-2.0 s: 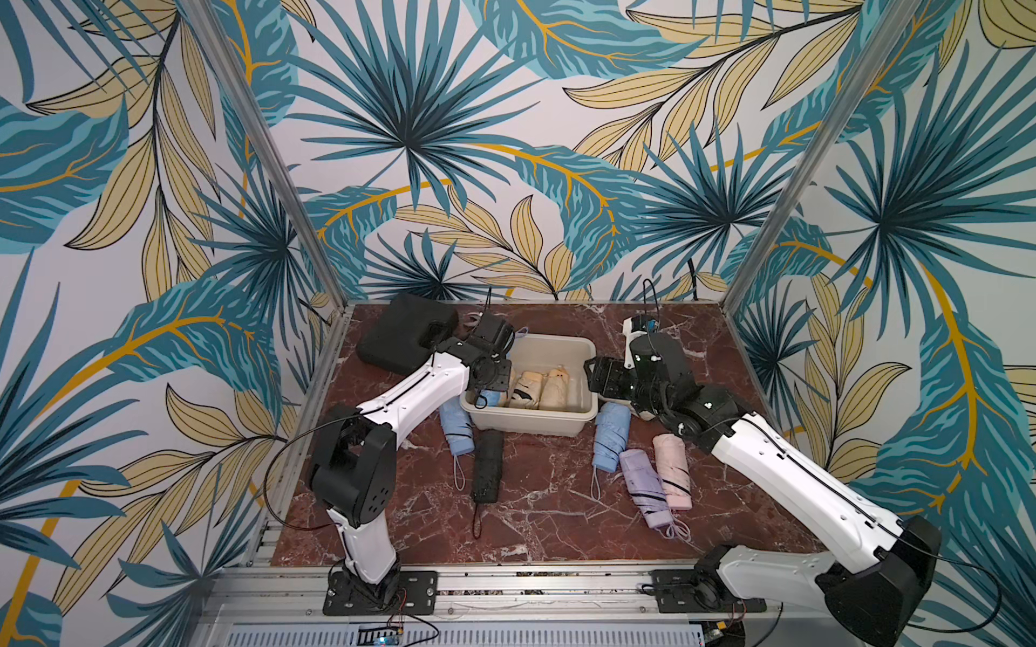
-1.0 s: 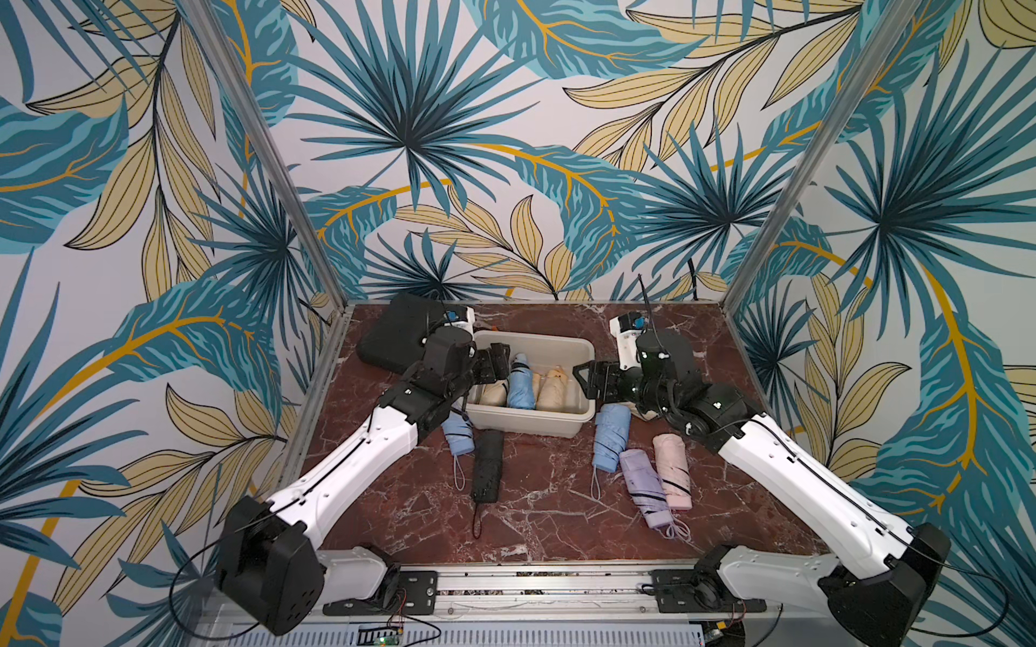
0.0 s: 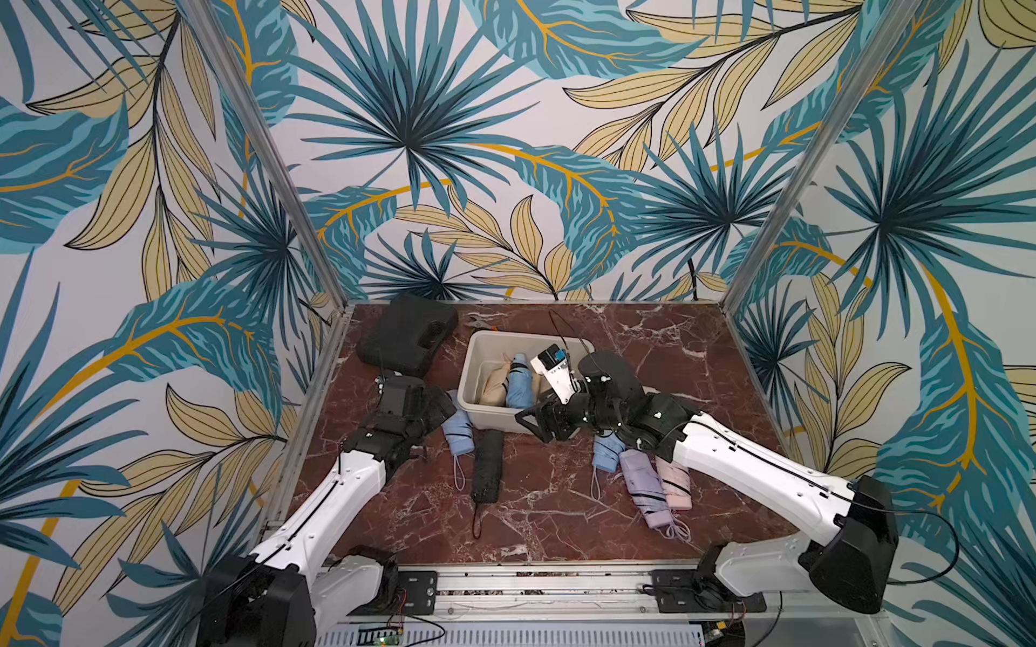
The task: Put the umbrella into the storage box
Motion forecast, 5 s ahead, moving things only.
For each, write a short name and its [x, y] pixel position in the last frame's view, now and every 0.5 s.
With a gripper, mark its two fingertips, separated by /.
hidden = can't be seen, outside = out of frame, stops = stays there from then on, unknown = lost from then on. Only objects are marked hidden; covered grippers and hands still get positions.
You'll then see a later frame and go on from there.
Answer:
pale blue folded umbrella: [456, 427] [456, 427] [456, 425] [451, 421] [444, 407] [439, 388] [450, 367] [442, 351] [440, 353] [452, 355] [465, 357]
left gripper: [445, 393]/[453, 412] [447, 393]/[451, 411] [450, 395]/[452, 411] [446, 397]/[446, 412] [441, 388]/[436, 410] [439, 372]/[427, 406] [445, 351]/[431, 388] [424, 340]/[426, 362] [419, 341]/[426, 356] [417, 347]/[424, 363] [415, 352]/[422, 371]
right gripper: [516, 416]/[544, 438] [512, 402]/[537, 428] [510, 395]/[534, 423] [509, 393]/[534, 421] [506, 393]/[535, 422] [503, 395]/[536, 424] [474, 403]/[505, 429] [455, 383]/[479, 414] [450, 356]/[466, 391] [459, 356]/[473, 390] [468, 356]/[480, 389]

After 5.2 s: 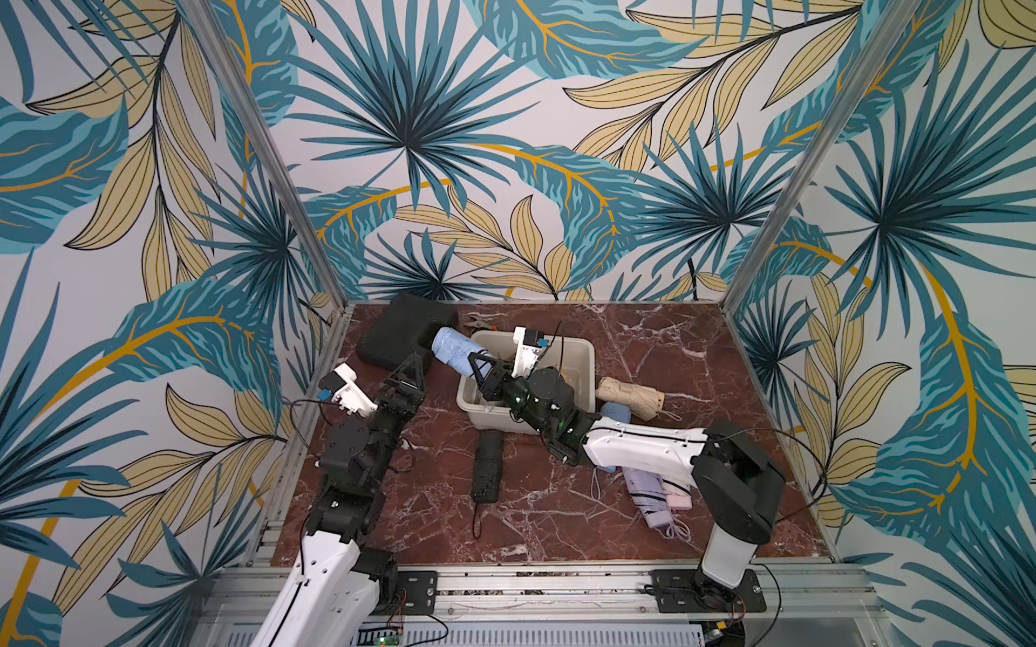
pale blue folded umbrella: [469, 357] [498, 392] [509, 433] [502, 440] [497, 431] [503, 386] [517, 364] [541, 375] stops
left gripper: [414, 354]/[421, 374] [457, 397]/[441, 432] [483, 438]/[460, 461] [489, 445]/[473, 461] [485, 436]/[473, 451] [496, 392]/[481, 413] [519, 367]/[504, 391] [546, 375]/[534, 396] [550, 383]/[536, 400] [547, 348]/[544, 375] [466, 379]/[472, 404]
right gripper: [471, 356]/[482, 388] [502, 385]/[509, 409] [514, 419]/[513, 437] [511, 424]/[504, 442] [507, 415]/[501, 434] [538, 389]/[549, 422] [563, 375]/[580, 415] [568, 374]/[581, 414] [568, 374]/[581, 414] [562, 374]/[576, 414] [517, 426]/[544, 449]

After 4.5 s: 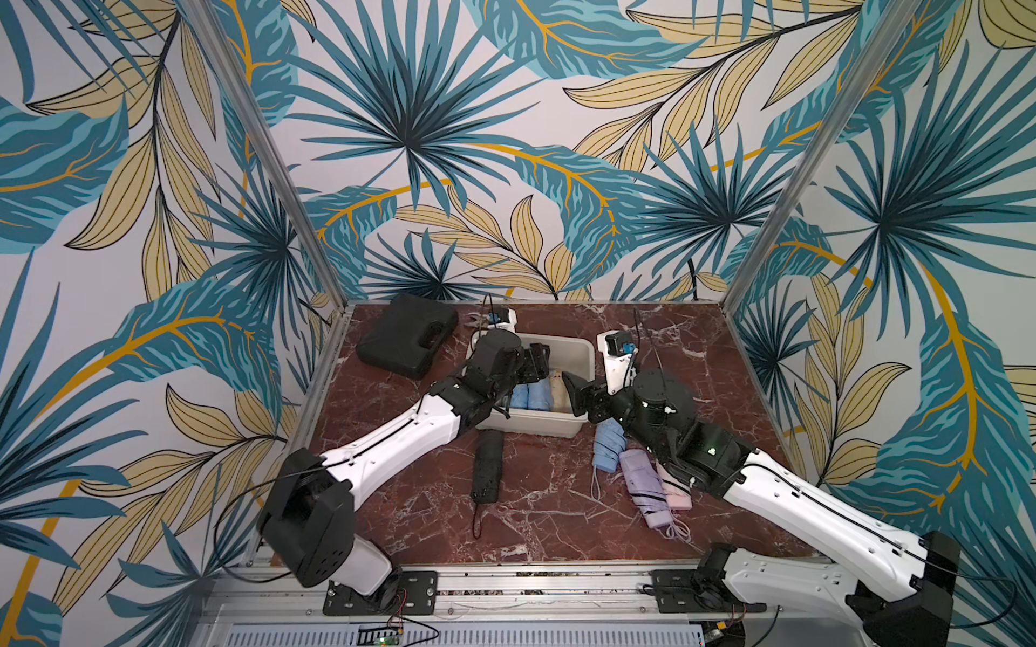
black folded umbrella: [487, 466] [487, 466] [487, 466] [488, 466] [489, 466] [499, 488] [507, 508] [503, 510] stops
left gripper: [547, 348]/[544, 375] [466, 379]/[472, 404] [451, 438]/[457, 462] [468, 455]/[469, 480] [489, 459]/[485, 485] [501, 478]/[492, 502] [508, 484]/[496, 508] [485, 439]/[478, 466] [416, 410]/[427, 436] [397, 411]/[411, 438] [385, 404]/[405, 433]
right gripper: [562, 374]/[576, 414] [517, 426]/[544, 449] [504, 448]/[536, 466] [510, 450]/[541, 469] [517, 448]/[548, 469] [520, 450]/[551, 471] [525, 460]/[558, 480] [534, 494]/[568, 513] [502, 491]/[530, 528] [490, 495]/[518, 522] [489, 497]/[512, 516]

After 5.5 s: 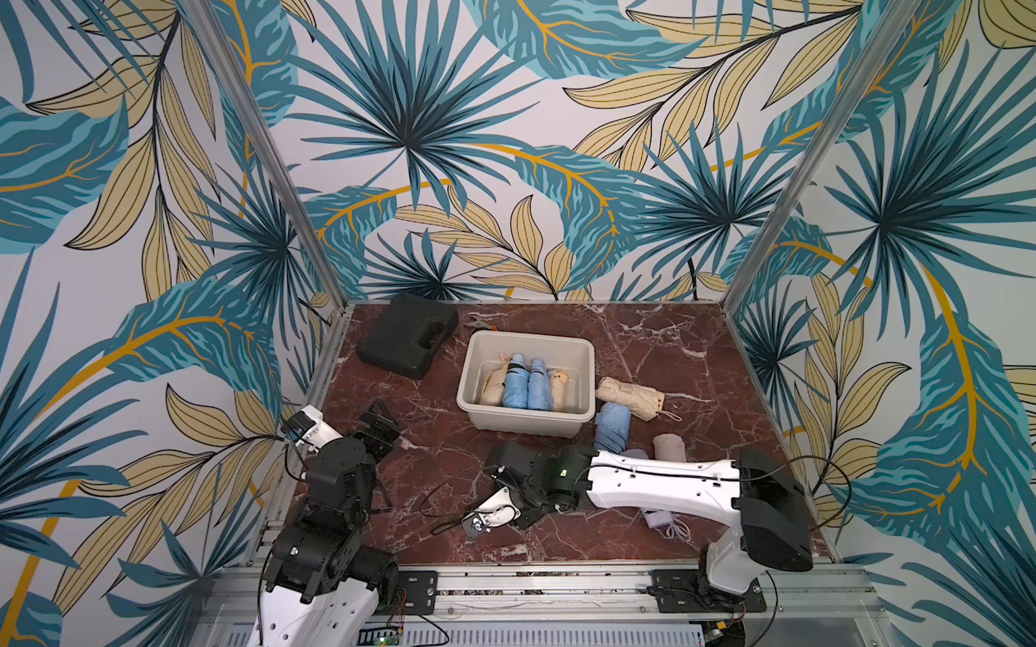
black folded umbrella: [499, 503] [503, 429] [508, 354] [500, 363] [492, 373] [484, 382] stops
lavender folded umbrella: [646, 488] [646, 488] [646, 488] [646, 488] [646, 488] [646, 488] [646, 488] [646, 488] [642, 490] [631, 493] [625, 493]
left gripper: [379, 401]/[400, 432] [406, 399]/[418, 430] [434, 396]/[437, 429] [438, 394]/[441, 426] [443, 392]/[445, 424] [447, 390]/[448, 422] stops
right gripper: [494, 490]/[513, 513] [496, 425]/[510, 450] [499, 359]/[507, 387] [497, 354]/[506, 380] [495, 348]/[505, 374] [494, 343]/[503, 367] [575, 393]/[584, 423] [614, 444]/[635, 468] [616, 469]/[643, 481] [610, 485]/[642, 488] [606, 486]/[638, 489]

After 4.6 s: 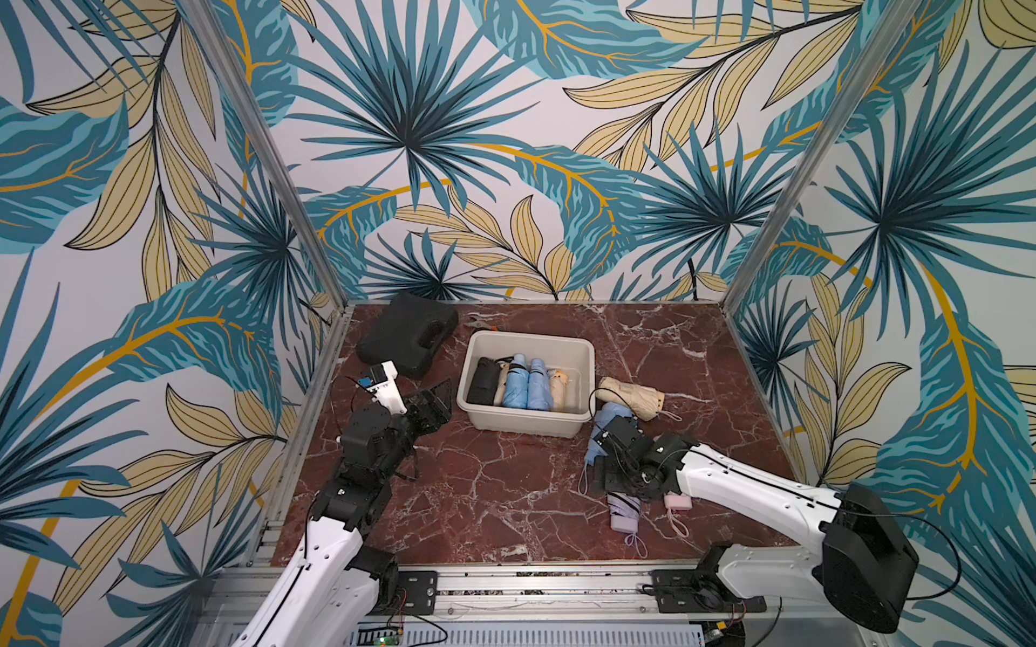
lavender folded umbrella: [625, 493] [625, 493] [626, 492] [628, 490] [631, 485] [631, 459] [615, 427] [598, 410] [593, 401] [589, 401] [567, 393]
left gripper: [445, 383]/[448, 417] [446, 383]/[448, 417] [458, 385]/[456, 419] [485, 391]/[476, 423] [515, 401]/[497, 434] [553, 437]/[526, 472] [591, 479]/[568, 511] [567, 425]/[568, 459] [565, 410]/[577, 440] [565, 408]/[580, 434] [547, 398]/[554, 422]
right gripper: [605, 485]/[638, 488] [606, 486]/[638, 489] [610, 485]/[638, 490] [617, 480]/[640, 489] [625, 471]/[642, 485] [627, 443]/[643, 462] [614, 411]/[626, 435] [599, 394]/[615, 421] [593, 385]/[611, 414] [590, 381]/[608, 411] [596, 374]/[611, 407]

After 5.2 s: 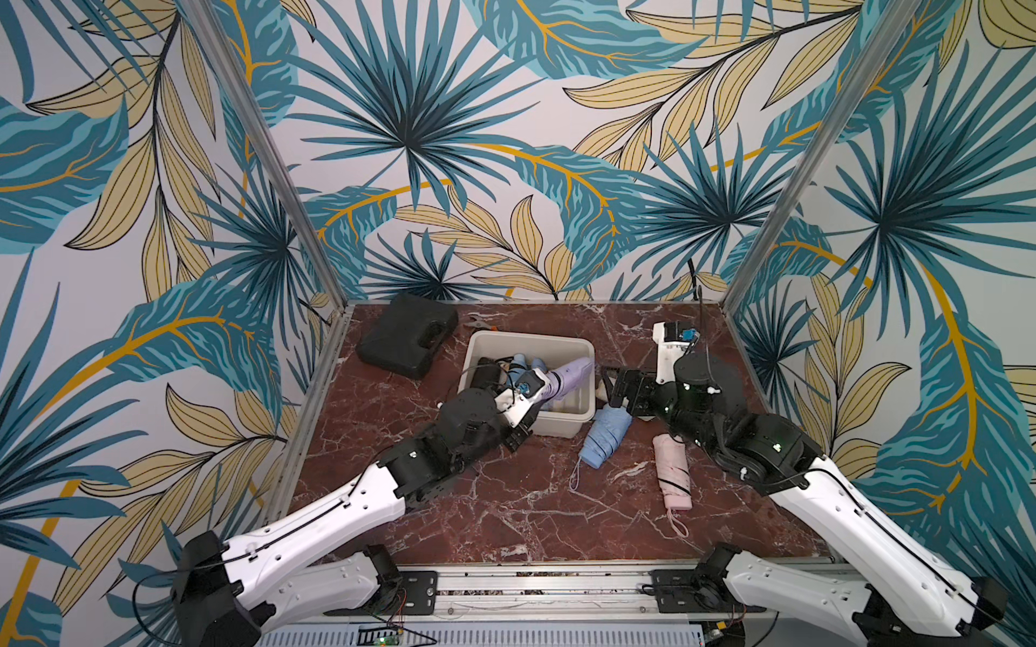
lavender folded umbrella: [554, 388] [539, 417] [536, 432] [537, 434] [536, 431] [534, 421] [542, 390] [552, 375] [561, 386] stops
left gripper: [536, 391]/[537, 416] [525, 412]/[519, 437] [523, 424]/[515, 448] [520, 423]/[513, 449] [514, 419]/[508, 448] [494, 404]/[488, 437] [477, 369]/[474, 405] [494, 364]/[490, 399] [496, 365]/[490, 401] stops
right gripper: [601, 370]/[614, 404] [565, 424]/[590, 457] [539, 436]/[560, 469] [531, 428]/[549, 459] [529, 424]/[545, 450] [524, 417]/[540, 439] [526, 389]/[549, 402] [538, 368]/[563, 378] [546, 381]/[571, 390] [554, 376]/[571, 392] [568, 362]/[571, 391]

